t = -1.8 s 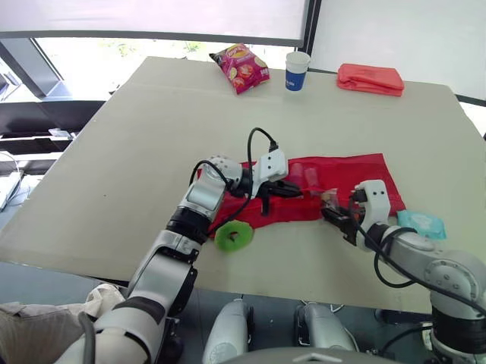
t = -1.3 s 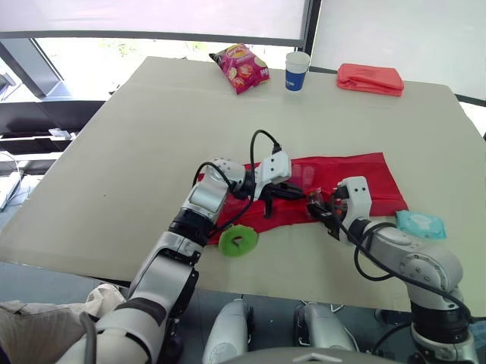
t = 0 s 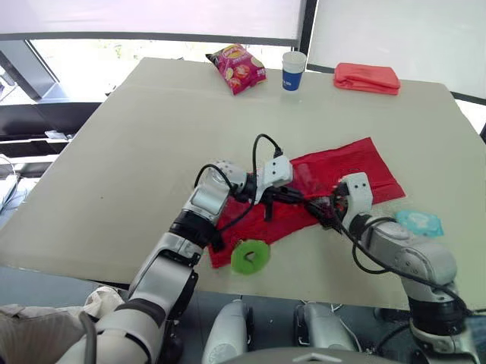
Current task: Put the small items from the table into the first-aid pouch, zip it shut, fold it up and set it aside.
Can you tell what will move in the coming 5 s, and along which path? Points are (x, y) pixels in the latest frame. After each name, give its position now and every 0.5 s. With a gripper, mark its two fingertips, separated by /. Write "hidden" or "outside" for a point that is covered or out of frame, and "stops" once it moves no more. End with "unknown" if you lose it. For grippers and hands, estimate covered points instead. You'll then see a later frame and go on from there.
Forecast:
red first-aid pouch: (298, 199) (294, 199) (292, 195) (292, 199) (283, 192) (272, 183) (269, 179) (270, 180) (268, 184) (270, 180) (278, 183)
green ring zipper pull: (250, 256) (247, 256) (254, 259) (250, 261) (230, 243) (206, 221) (196, 212) (195, 210) (187, 205) (191, 208) (197, 210)
left gripper: (303, 196)/(305, 201) (301, 195)/(305, 199) (300, 194)/(302, 199) (296, 195)/(298, 201) (307, 184)/(312, 194) (323, 169)/(331, 185) (331, 179)/(337, 194) (330, 188)/(333, 192) (322, 191)/(326, 196) (332, 182)/(336, 187) (342, 185)/(347, 189)
right gripper: (305, 203)/(325, 199) (322, 215)/(328, 212) (314, 196)/(320, 193) (319, 204)/(336, 191) (339, 212)/(361, 192) (363, 221)/(388, 194) (379, 226)/(409, 199) (392, 233)/(424, 206) (432, 238)/(463, 208) (415, 233)/(425, 199) (422, 237)/(428, 217)

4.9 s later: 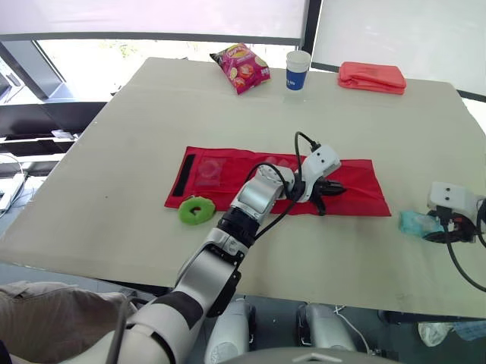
teal wipes packet: (423, 225) (424, 233) (374, 244) (376, 246) (378, 248) (362, 228) (349, 206) (348, 194) (347, 185) (347, 180) (348, 180)
left gripper: (342, 185)/(346, 190) (342, 183)/(348, 187) (338, 184)/(342, 188) (335, 182)/(339, 187) (332, 181)/(336, 185) (339, 183)/(343, 188) (347, 186)/(352, 190) (348, 187)/(352, 192) (347, 187)/(351, 193) (344, 188)/(348, 200) (278, 196)/(285, 222)
right gripper: (422, 237)/(427, 215) (421, 236)/(433, 224) (366, 248)/(381, 236) (367, 254)/(385, 239) (368, 260)/(388, 241) (357, 233)/(373, 226) (344, 210)/(356, 204) (337, 204)/(356, 197) (339, 201)/(353, 196) (345, 212)/(362, 203) (361, 209)/(372, 203)

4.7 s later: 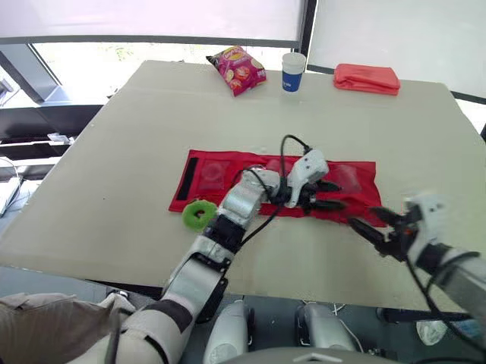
red first-aid pouch: (279, 187) (280, 187) (308, 191) (336, 194) (364, 197) (370, 198) (376, 198) (380, 198) (380, 197) (387, 199) (381, 196)
small wrapped bandage roll: hidden (295, 177) (322, 181) (350, 185) (377, 189) (385, 189) (392, 189) (397, 189) (397, 189) (402, 192) (394, 188)
teal wipes packet: (348, 180) (349, 180) (377, 185) (405, 190) (433, 196) (440, 196) (447, 197) (453, 198) (452, 198) (457, 200) (447, 194)
green ring zipper pull: (200, 215) (201, 215) (223, 214) (245, 214) (267, 214) (275, 215) (283, 217) (289, 220) (292, 219) (303, 222) (347, 217)
left gripper: (342, 188)/(347, 206) (236, 202)/(243, 233) (238, 195)/(248, 218) (240, 189)/(252, 203) (241, 182)/(257, 188) (262, 176)/(270, 181) (283, 169)/(283, 174) (301, 164)/(293, 177) (303, 178)/(299, 184) (308, 182)/(305, 185) (298, 183)/(296, 186)
right gripper: (348, 220)/(370, 209) (369, 202)/(374, 199) (392, 207)/(406, 195) (416, 213)/(438, 192) (439, 218)/(471, 188) (410, 225)/(440, 191) (381, 232)/(408, 194) (370, 235)/(397, 196) (358, 235)/(384, 197) (310, 232)/(329, 199) (344, 224)/(356, 203)

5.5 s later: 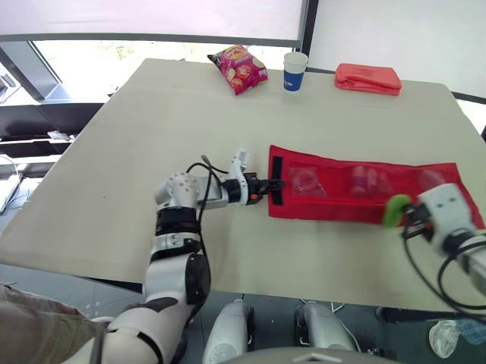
red first-aid pouch: (372, 190) (342, 187) (332, 187) (335, 189) (338, 192) (340, 193) (338, 192) (327, 188) (338, 187) (364, 184) (325, 181)
small wrapped bandage roll: (384, 183) (353, 181) (341, 181) (343, 183) (345, 184) (347, 186) (345, 185) (335, 181) (343, 181) (374, 183) hidden
teal wipes packet: (434, 184) (407, 185) (397, 187) (400, 191) (403, 195) (405, 197) (404, 197) (392, 193) (399, 188) (427, 176) hidden
green ring zipper pull: (397, 211) (448, 218) (459, 228) (445, 240) (430, 252) (425, 257) (424, 256) (417, 251) (430, 246) (455, 228) (352, 229)
left gripper: (285, 184)/(283, 187) (254, 178)/(252, 181) (250, 174)/(249, 183) (264, 173)/(264, 190) (278, 171)/(279, 198) (292, 171)/(291, 208) (289, 172)/(290, 209) (288, 170)/(292, 205) (291, 169)/(295, 203) (290, 168)/(296, 200) (280, 173)/(288, 202)
right gripper: (402, 215)/(406, 207) (455, 221)/(459, 213) (468, 232)/(474, 222) (455, 246)/(465, 232) (442, 261)/(456, 242) (432, 233)/(443, 225) (424, 227)/(428, 223) (415, 228)/(418, 224) (427, 221)/(430, 217) (444, 201)/(448, 197) (332, 212)/(339, 208)

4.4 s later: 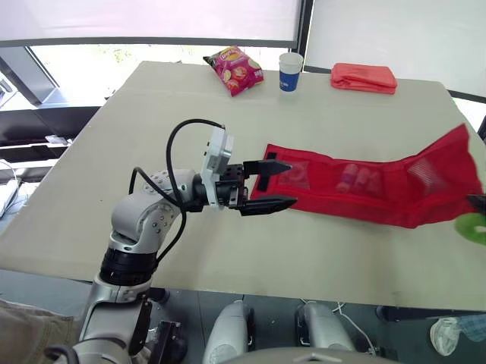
red first-aid pouch: (372, 184) (333, 182) (326, 182) (329, 183) (333, 184) (335, 185) (336, 185) (337, 186) (336, 185) (333, 184) (318, 181)
green ring zipper pull: (475, 227) (372, 229) (347, 234) (347, 236) (348, 237) (349, 237) (350, 237) (350, 237) (349, 237) (348, 237) (340, 237)
left gripper: (292, 167)/(298, 199) (282, 172)/(289, 202) (264, 178)/(274, 202) (240, 177)/(253, 190) (254, 182)/(261, 188) (265, 184)/(267, 188) (266, 182)/(268, 187) (272, 181)/(270, 187) (280, 179)/(275, 186) (282, 181)/(280, 185) (273, 179)/(271, 182)
right gripper: (467, 199)/(470, 195) (354, 209)/(361, 206) (331, 207)/(350, 190) (342, 196)/(365, 167) (351, 206)/(375, 169) (355, 212)/(379, 172) (356, 210)/(382, 171) (357, 210)/(383, 171) (354, 215)/(382, 176) (354, 215)/(379, 176) (337, 217)/(350, 185)

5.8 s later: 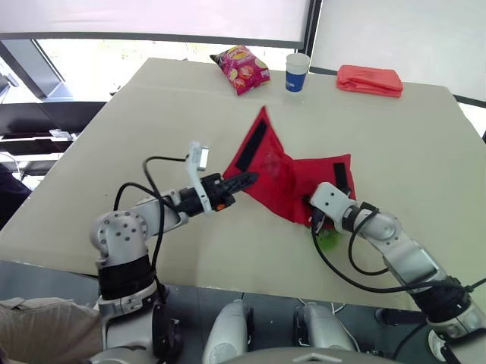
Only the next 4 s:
red first-aid pouch: (292, 177) (313, 180) (327, 183) (331, 186) (335, 188) (334, 188) (323, 187) stops
left gripper: (258, 175)/(256, 179) (300, 190)/(299, 195) (327, 201)/(329, 207) (332, 203)/(338, 215) (337, 206)/(348, 222) (325, 198)/(335, 218) (294, 185)/(303, 207) (269, 184)/(278, 209) (252, 188)/(260, 219)
right gripper: (310, 219)/(305, 199) (312, 219)/(309, 199) (316, 215)/(316, 195) (325, 206)/(329, 183) (334, 196)/(342, 171) (338, 196)/(351, 175) (337, 188)/(354, 181) (334, 184)/(348, 183) (332, 188)/(339, 185)

